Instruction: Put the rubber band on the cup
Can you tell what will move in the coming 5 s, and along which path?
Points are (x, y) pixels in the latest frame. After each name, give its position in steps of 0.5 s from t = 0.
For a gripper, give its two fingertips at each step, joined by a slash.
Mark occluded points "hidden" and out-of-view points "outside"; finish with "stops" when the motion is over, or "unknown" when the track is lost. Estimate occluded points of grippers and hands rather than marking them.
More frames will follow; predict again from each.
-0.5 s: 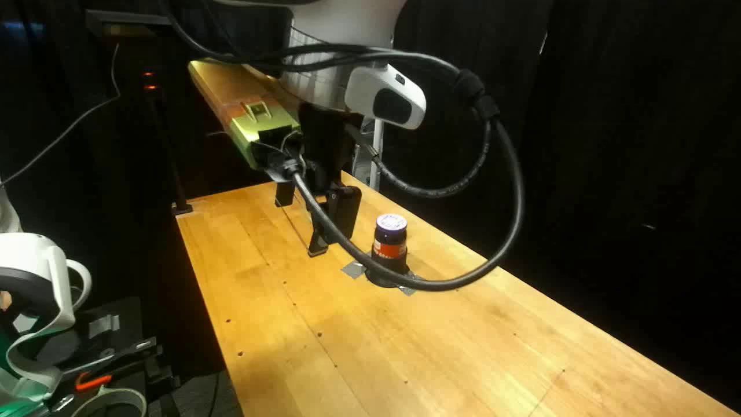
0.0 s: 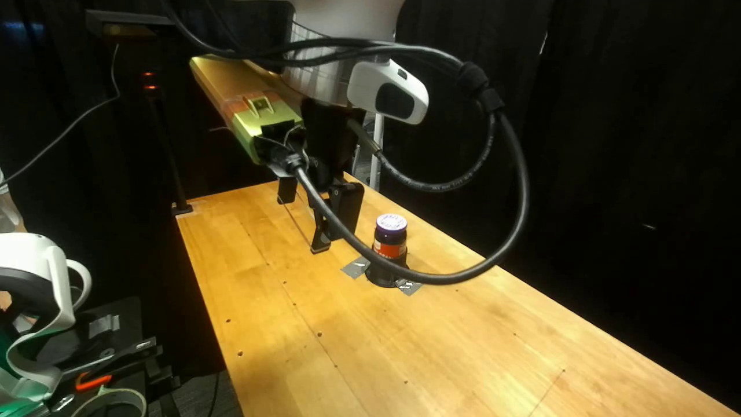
thin rubber band: (300, 222) (336, 203) (373, 184) (400, 195) (410, 214) (407, 223) (397, 225) (388, 228) stops
gripper: (318, 251)/(286, 206) (330, 239)/(297, 198) (392, 194)/(356, 176) (420, 204)/(386, 190) (427, 225)/(395, 209) (423, 236)/(392, 220) (412, 240)/(382, 222) (401, 243)/(371, 224) (403, 243)/(374, 223) stops

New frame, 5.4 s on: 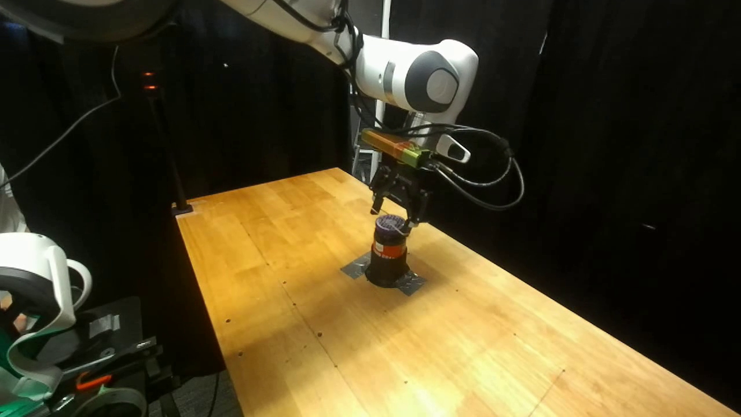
thin rubber band: (390, 221) (380, 235) (381, 239) (381, 243) (383, 242) (385, 239) stops
gripper: (403, 237)/(376, 216) (386, 256)/(359, 234) (385, 260)/(359, 239) (376, 264)/(359, 249) (369, 261)/(366, 259) (370, 256)/(368, 253) (372, 238)/(370, 236) (382, 242)/(380, 239) (382, 236)/(380, 233) (381, 237)/(374, 228) (376, 241)/(368, 231)

